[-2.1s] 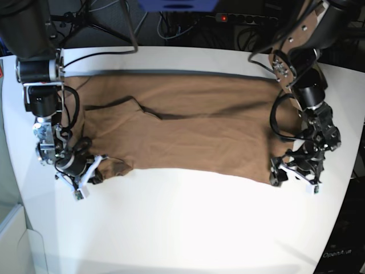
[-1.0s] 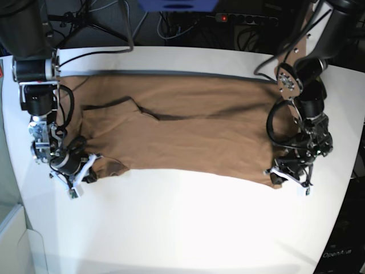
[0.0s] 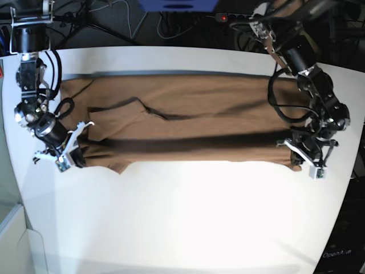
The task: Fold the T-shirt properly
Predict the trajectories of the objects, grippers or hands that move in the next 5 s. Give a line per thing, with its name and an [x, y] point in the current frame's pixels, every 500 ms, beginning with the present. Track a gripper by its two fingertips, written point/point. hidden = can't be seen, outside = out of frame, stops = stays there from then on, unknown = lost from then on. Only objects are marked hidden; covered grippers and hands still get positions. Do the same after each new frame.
brown T-shirt: [184, 119] [184, 112] [184, 105] [182, 100] [181, 97] [180, 94] [186, 94] [192, 94] [189, 93] [186, 91] [181, 90]
robot's left gripper: [296, 162]/[295, 162] [297, 150]/[296, 150] [301, 137]/[300, 137] [299, 125]/[297, 124] [303, 114]/[302, 114] [301, 106]/[299, 106] [308, 117]/[306, 117] [317, 135]/[316, 135] [315, 127]/[313, 127] [314, 124]/[313, 124] [320, 118]/[306, 118]
robot's right gripper: [82, 169]/[81, 169] [79, 145]/[78, 145] [82, 130]/[80, 131] [74, 118]/[73, 119] [69, 108]/[68, 109] [74, 95]/[72, 96] [74, 93]/[73, 94] [75, 93]/[73, 94] [75, 90]/[74, 91] [74, 95]/[73, 95] [74, 98]/[72, 98]

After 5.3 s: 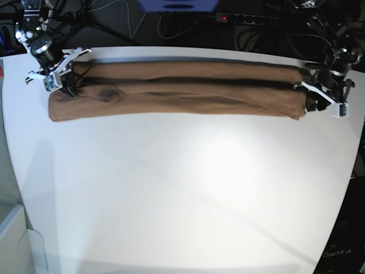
brown T-shirt: [179, 88] [179, 88] [179, 88] [179, 88] [179, 88] [180, 89] [180, 90] [180, 90] [182, 89] [189, 89] [189, 89]
robot's left gripper: [317, 109]/[308, 109] [326, 92]/[317, 92] [324, 92]/[316, 93] [319, 93]/[311, 94] [318, 90]/[310, 91] [324, 96]/[306, 98] [315, 100]/[299, 103] [307, 101]/[306, 101] [312, 105]/[311, 105] [316, 119]/[315, 120] [332, 85]/[316, 89]
robot's right gripper: [73, 98]/[72, 98] [74, 100]/[71, 102] [69, 98]/[54, 102] [63, 104]/[58, 105] [67, 103]/[63, 104] [71, 105]/[66, 106] [70, 105]/[66, 106] [70, 105]/[66, 106] [73, 106]/[69, 107] [83, 107]/[78, 108] [82, 109]/[78, 110]

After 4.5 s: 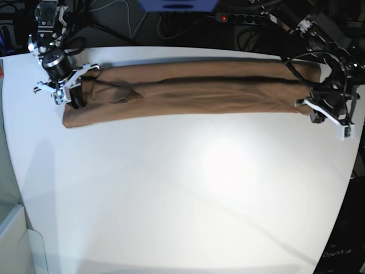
brown T-shirt: [189, 89] [189, 89] [189, 89] [189, 90] [189, 90] [189, 91] [188, 93] [187, 95] [186, 97] [182, 101] [178, 105]
robot's left gripper: [316, 119]/[315, 120] [332, 85]/[316, 89] [326, 97]/[312, 102] [323, 98]/[309, 102] [323, 91]/[315, 92] [318, 95]/[306, 97] [312, 98]/[300, 99] [307, 98]/[299, 99] [301, 99]/[299, 99] [291, 119]/[289, 119] [262, 142]/[260, 141]
robot's right gripper: [83, 107]/[78, 108] [82, 109]/[78, 110] [83, 109]/[78, 110] [83, 109]/[79, 110] [83, 111]/[79, 112] [83, 111]/[78, 112] [79, 119]/[75, 120] [79, 119]/[75, 120] [79, 119]/[75, 120] stops

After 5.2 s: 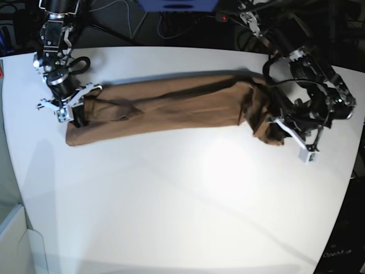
brown T-shirt: [176, 107] [192, 111] [191, 116] [179, 117] [173, 117] [167, 118] [163, 118] [159, 118] [157, 117] stops
robot's left gripper: [276, 134]/[274, 133] [314, 123]/[312, 123] [311, 130]/[310, 130] [279, 129]/[278, 129] [269, 132]/[268, 133] [234, 136]/[232, 136] [217, 140]/[215, 140] [216, 136]/[214, 137] [209, 131]/[207, 132] [203, 140]/[202, 141] [191, 141]/[189, 142]

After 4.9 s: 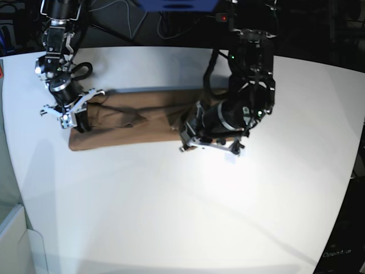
robot's left gripper: [189, 140]/[187, 141] [190, 141]/[188, 142] [190, 144]/[176, 150] [209, 161]/[208, 161] [204, 138]/[203, 139] [176, 132]/[175, 132] [210, 125]/[209, 126] [237, 129]/[237, 130] [232, 128]/[231, 129] [235, 128]/[235, 129] [235, 129]/[235, 129]
robot's right gripper: [88, 128]/[84, 129] [88, 128]/[84, 129] [88, 127]/[84, 128] [88, 127]/[84, 128] [91, 127]/[87, 129] [92, 127]/[88, 129] [92, 127]/[88, 129] [92, 127]/[88, 129] [92, 127]/[88, 128] [85, 127]/[80, 128] [76, 131]/[60, 135]

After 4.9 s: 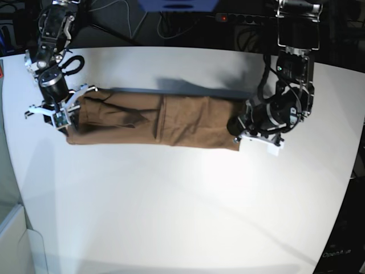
brown T-shirt: [156, 120] [156, 120] [156, 120] [156, 120] [156, 120] [156, 120] [157, 120] [158, 120] [161, 123] [169, 124] [179, 124]
robot's right gripper: [74, 134]/[67, 136] [49, 129]/[27, 129] [40, 110]/[21, 106] [55, 120]/[35, 118] [87, 126]/[70, 125] [90, 129]/[73, 128] [91, 121]/[75, 119] [93, 121]/[90, 120] [92, 135]/[89, 135] [110, 136]/[107, 137] [141, 136]/[138, 138]

